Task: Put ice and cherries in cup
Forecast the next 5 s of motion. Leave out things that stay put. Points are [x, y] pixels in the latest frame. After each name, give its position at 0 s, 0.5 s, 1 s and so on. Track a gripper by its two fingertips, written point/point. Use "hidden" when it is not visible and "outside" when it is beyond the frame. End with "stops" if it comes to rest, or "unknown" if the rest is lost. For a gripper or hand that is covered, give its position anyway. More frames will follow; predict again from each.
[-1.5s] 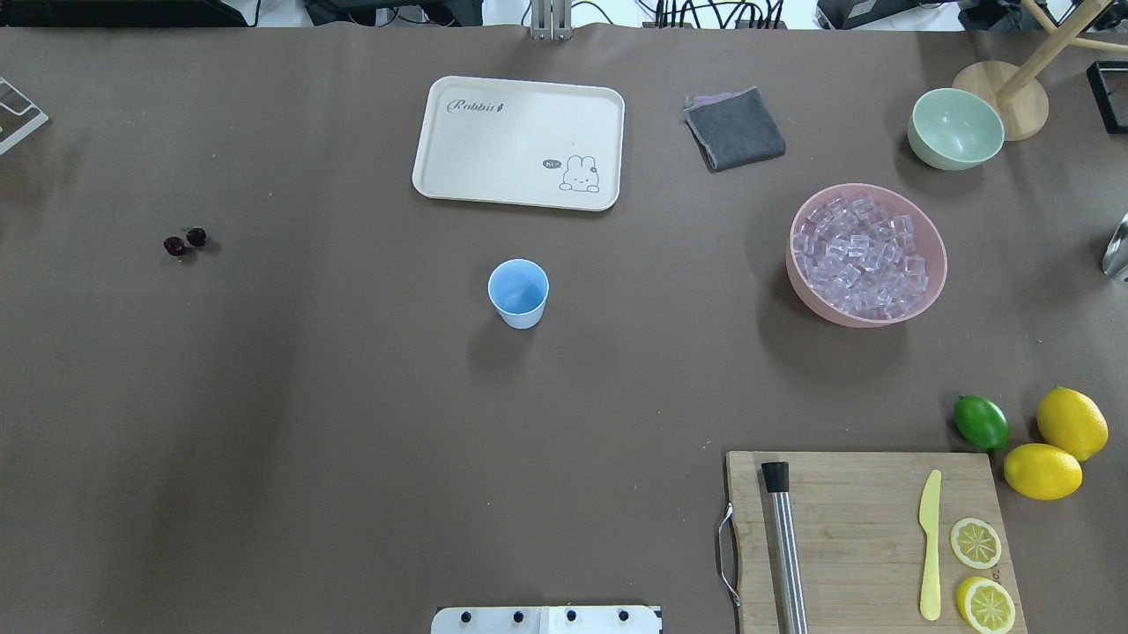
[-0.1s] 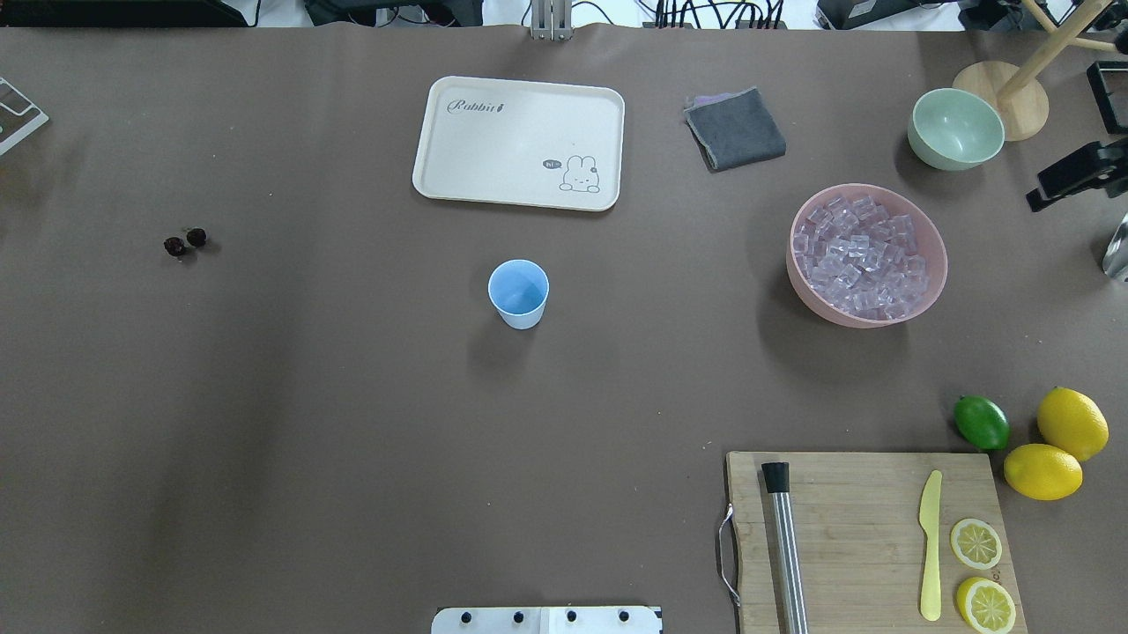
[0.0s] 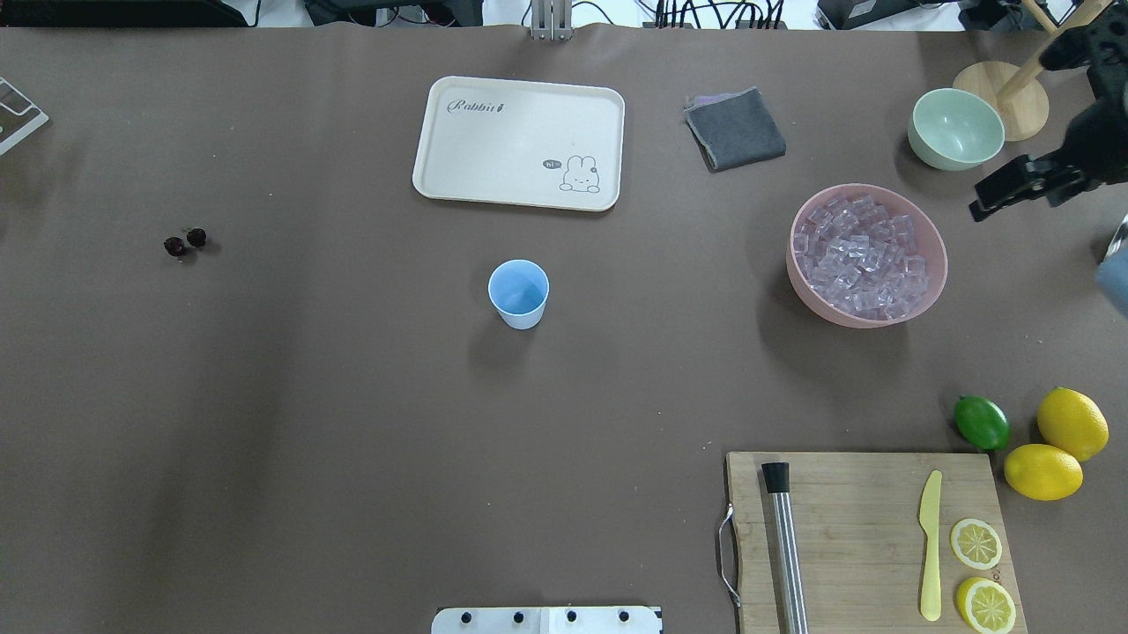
robot's right gripper: [979, 213]/[1050, 199] [874, 246]/[939, 234] [852, 241]/[912, 231] [839, 242]/[890, 233] [836, 251]/[880, 243] [841, 260]/[883, 252] [846, 256]/[864, 252] [848, 247]/[858, 246] [830, 246]/[868, 239] [812, 247]/[856, 239] [812, 256]/[852, 249]

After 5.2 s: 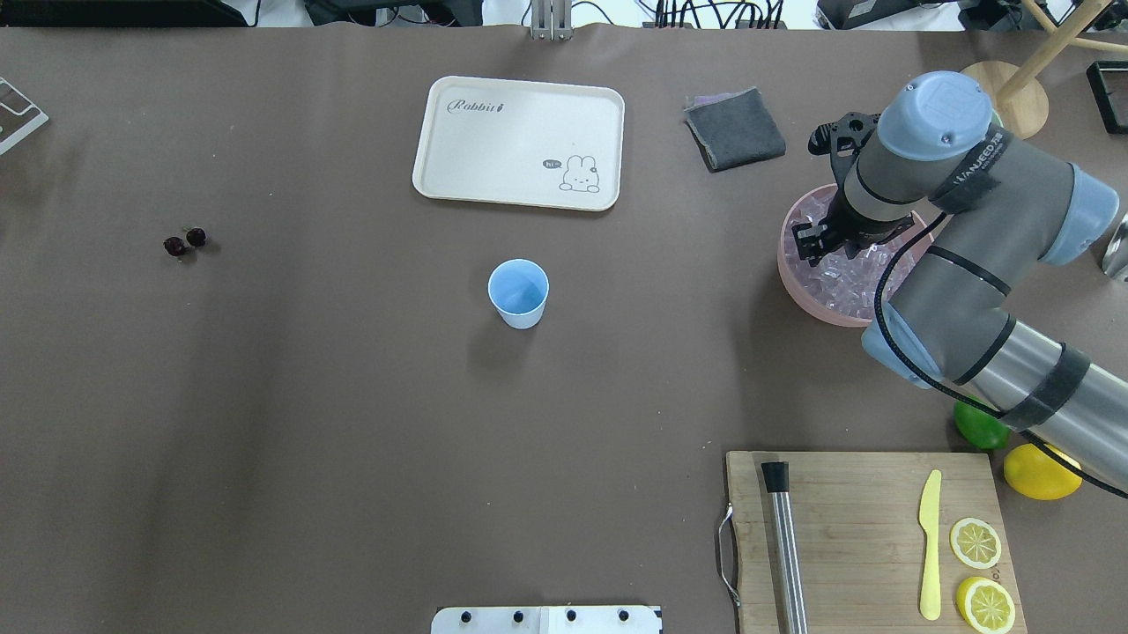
clear ice cube: [823, 259] [828, 252] [823, 238] [742, 213] hidden hidden hidden [515, 303] stops
robot's right gripper: [813, 258]/[848, 251] [823, 254]/[839, 251] [820, 226]/[836, 223] [724, 199]/[741, 197] [563, 221]/[580, 222] [512, 249]/[531, 249] [525, 248]/[589, 250] [723, 215]/[794, 208] [824, 239]/[895, 226] [806, 283]/[870, 266] [819, 293]/[863, 280]

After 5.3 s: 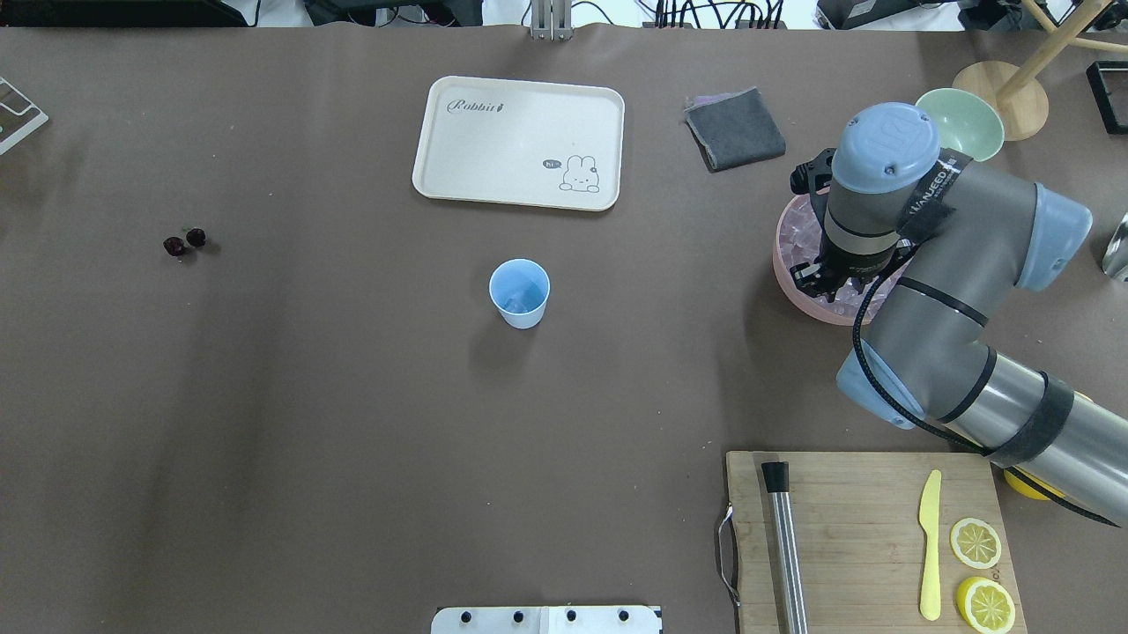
clear ice cube: [823, 296] [821, 291] hidden hidden hidden [527, 294] stops
robot's right gripper: [832, 295]/[856, 288] [828, 276]/[852, 269] [753, 213]/[778, 206] [580, 244]/[604, 242] [514, 264]/[537, 264] [521, 272]/[581, 271] [671, 244]/[741, 234] [828, 243]/[892, 219] [844, 254]/[897, 233] [825, 266]/[877, 247] [831, 278]/[870, 262]

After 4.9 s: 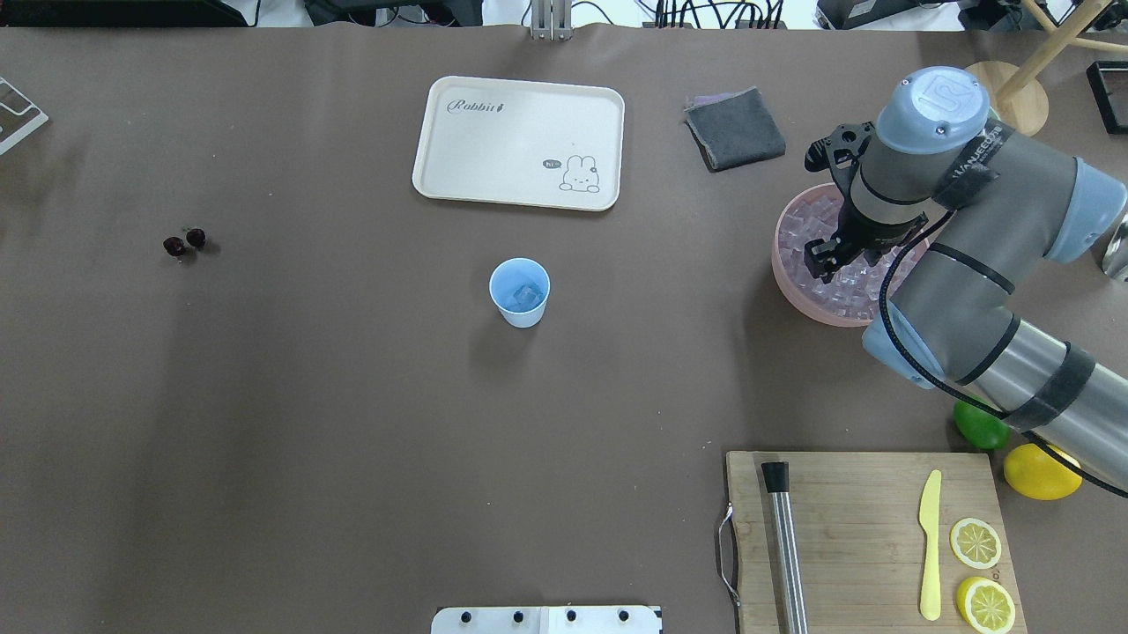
clear ice cube: [839, 276] [843, 281] [848, 278] hidden hidden hidden hidden [511, 294] stops
robot's left gripper: outside outside outside outside outside outside outside outside outside/[9, 161] [89, 134]/[158, 144] [119, 149]/[186, 159]
robot's right gripper: [829, 277]/[869, 261] [835, 279]/[869, 266] [845, 273]/[865, 265] [820, 227]/[842, 220] [646, 230]/[669, 227] [516, 266]/[538, 265] [508, 282]/[539, 281] [594, 204]/[665, 198] [928, 107]/[999, 92] outside outside

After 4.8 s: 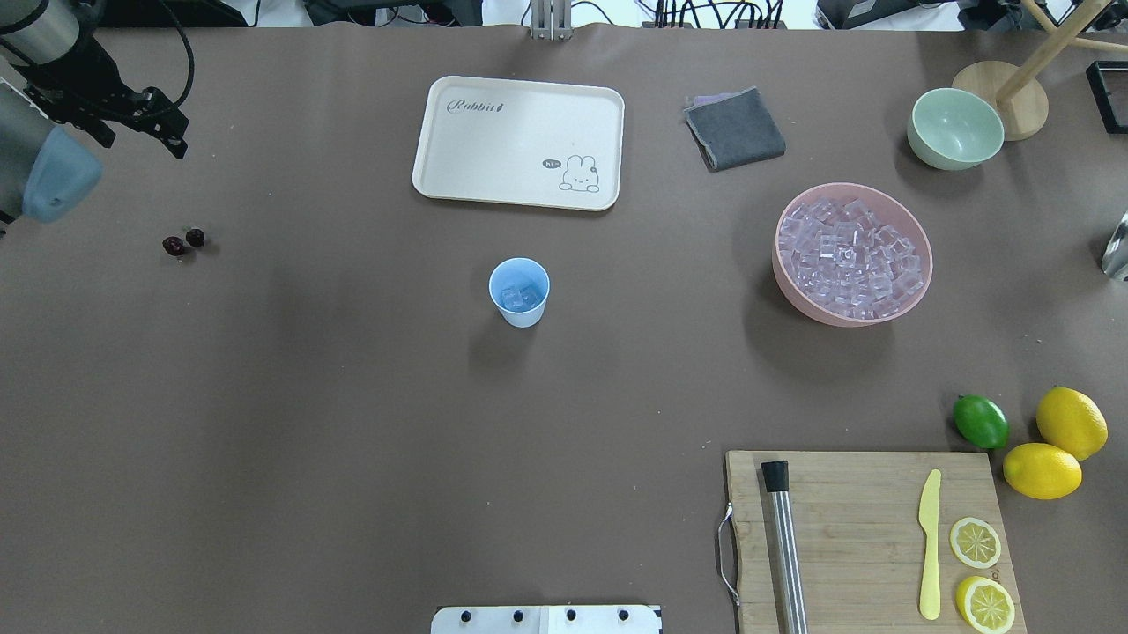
pair of dark cherries: [185, 241] [185, 241] [185, 241] [185, 241] [186, 241] [186, 240] [184, 234] [201, 211] [242, 161] [365, 202] [491, 260]
robot's left gripper: [115, 142]/[182, 153] [99, 133]/[169, 147] [96, 185]/[158, 199] [173, 221]/[227, 236] [186, 225]/[225, 236] [198, 224]/[208, 227] [193, 214]/[202, 217] [198, 192]/[204, 193] [237, 135]/[243, 136] [366, 164]/[374, 164] [487, 237]/[494, 236]

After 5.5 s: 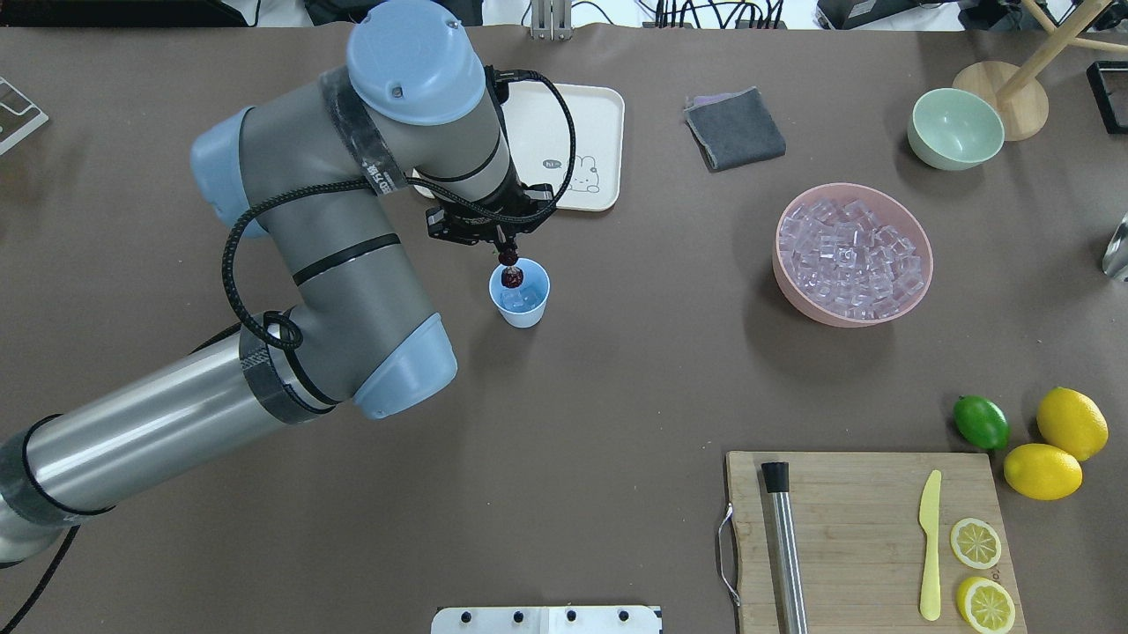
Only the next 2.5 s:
pair of dark cherries: [509, 268] [521, 285] [527, 299] stops
robot's left gripper: [504, 243]/[512, 242] [502, 244]/[519, 241] [409, 213]/[479, 201] [29, 96]/[104, 86] outside outside

